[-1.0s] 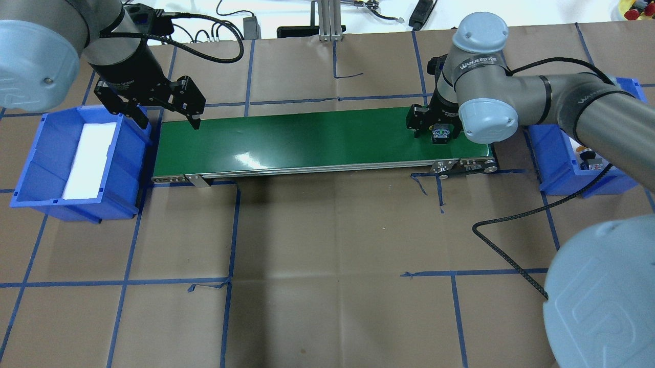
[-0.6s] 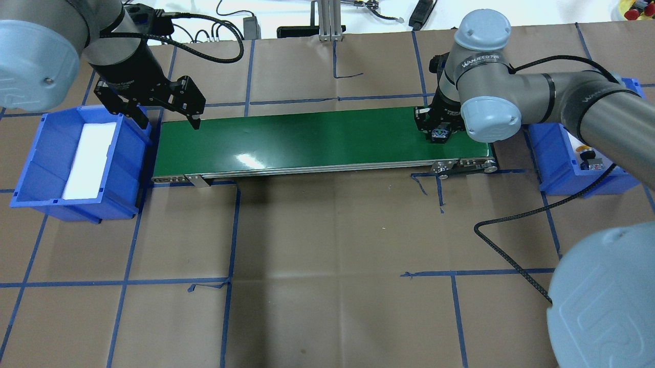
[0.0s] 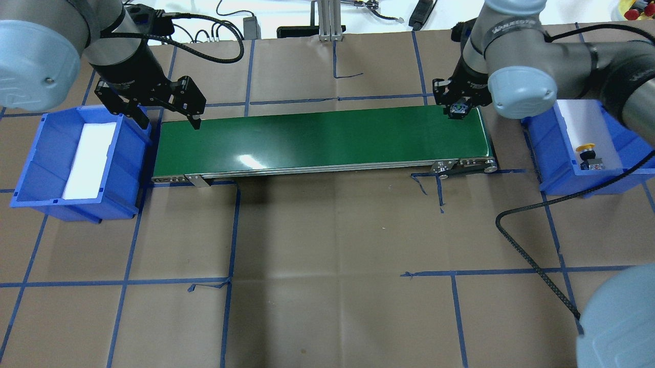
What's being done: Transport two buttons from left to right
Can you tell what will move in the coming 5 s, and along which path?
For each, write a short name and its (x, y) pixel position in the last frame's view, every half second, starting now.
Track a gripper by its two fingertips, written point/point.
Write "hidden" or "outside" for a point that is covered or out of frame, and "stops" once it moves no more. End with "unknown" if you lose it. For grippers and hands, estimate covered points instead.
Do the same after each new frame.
red-capped push button: (458, 105) (511, 103) (563, 101) (593, 105) (580, 116) (575, 118) stops
robot's right gripper: (447, 112)/(464, 113) (530, 83)/(550, 82) (596, 91)/(615, 90) (582, 111)/(599, 110) (572, 124)/(588, 123) (566, 128)/(582, 127) (564, 122)/(585, 121) (563, 114)/(595, 112) (574, 92)/(615, 90) (542, 70)/(591, 74) (451, 93)/(505, 100)

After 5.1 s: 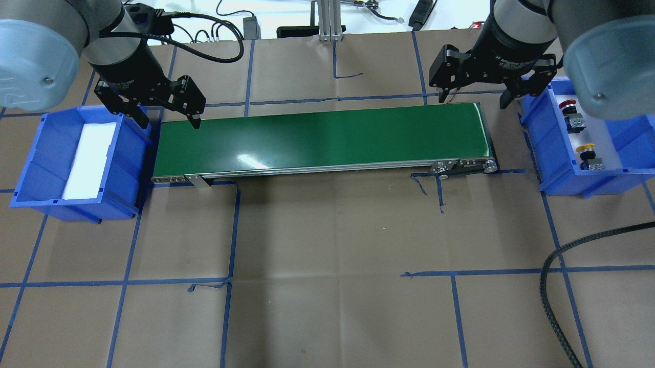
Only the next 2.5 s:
robot's right gripper: (445, 97)/(500, 103) (433, 113)/(490, 119) (434, 120)/(491, 126) stops

